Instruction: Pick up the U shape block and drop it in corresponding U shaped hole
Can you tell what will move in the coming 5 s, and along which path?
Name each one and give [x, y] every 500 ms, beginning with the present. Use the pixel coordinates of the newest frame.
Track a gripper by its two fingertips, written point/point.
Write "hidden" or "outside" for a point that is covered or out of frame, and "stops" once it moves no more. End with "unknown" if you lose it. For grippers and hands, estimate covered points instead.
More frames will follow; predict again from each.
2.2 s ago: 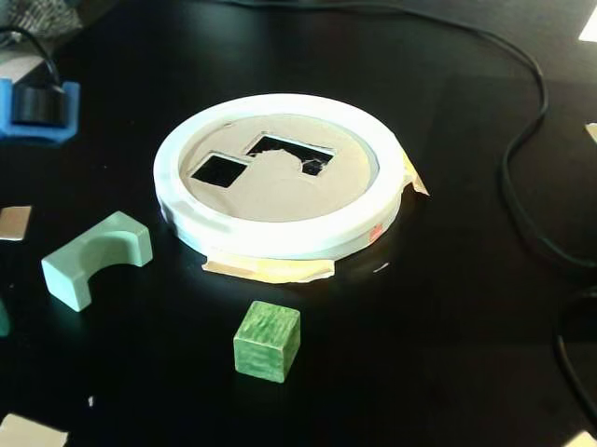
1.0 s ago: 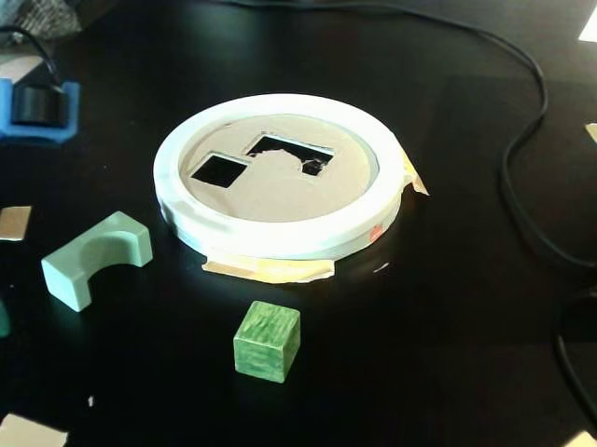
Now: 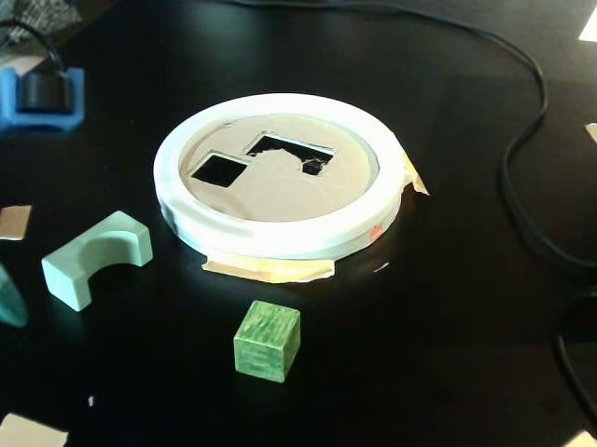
mint green U-shaped block: [97, 258] [97, 258] [97, 258] [97, 258] [97, 258] [97, 258] [97, 258] [91, 254] [84, 249] [83, 222] [123, 153]
gripper: [30, 331]/[36, 332] [83, 232]/[91, 220] [39, 208]/[56, 215] [48, 168]/[91, 186] [53, 208]/[101, 238] [79, 219]/[126, 248] [72, 237]/[118, 269] [71, 238]/[86, 249] [71, 236]/[72, 237] [82, 225]/[82, 225] [101, 140]/[101, 140]

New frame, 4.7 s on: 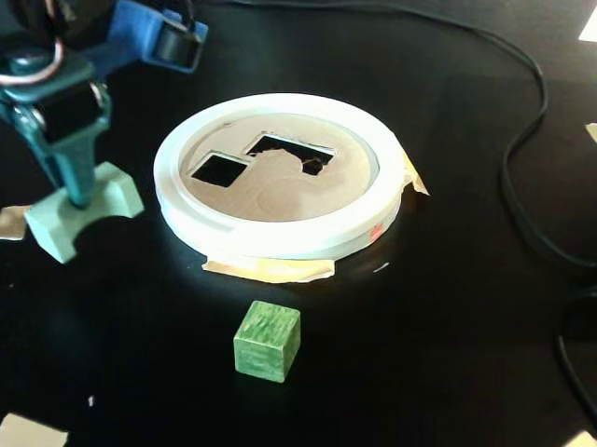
mint green U-shaped block: [83, 210] [149, 116] [232, 93] [252, 114] [273, 122] [285, 126] [278, 128] [277, 127] [290, 121] [290, 121] [288, 136]
gripper: [75, 202]/[75, 202] [137, 102]/[137, 102] [232, 79]/[232, 79] [244, 100]/[244, 100] [278, 106]/[278, 106] [295, 125]/[295, 125] [294, 124]/[294, 124] [272, 119]/[272, 119] [290, 111]/[290, 111] [290, 111]/[290, 111] [290, 114]/[286, 134]

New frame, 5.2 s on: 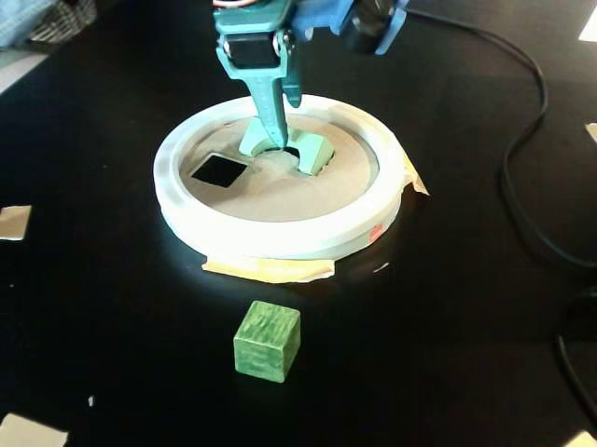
gripper: [290, 114]/[285, 139] [292, 98]/[296, 123] [271, 35]/[290, 78] [287, 25]/[291, 82] [299, 54]/[305, 111] [299, 82]/[303, 138] [315, 102]/[321, 158] [289, 103]/[293, 156] [274, 96]/[282, 146] outside/[296, 38] [282, 30]/[338, 59]

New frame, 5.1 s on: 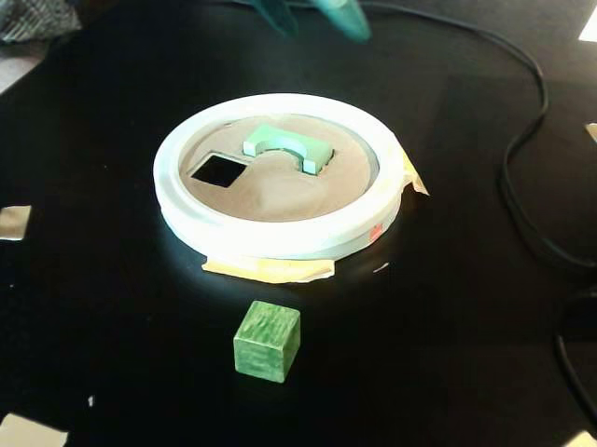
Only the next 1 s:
gripper: [289, 38]/[361, 52] [142, 123]/[206, 119] outside/[8, 137]

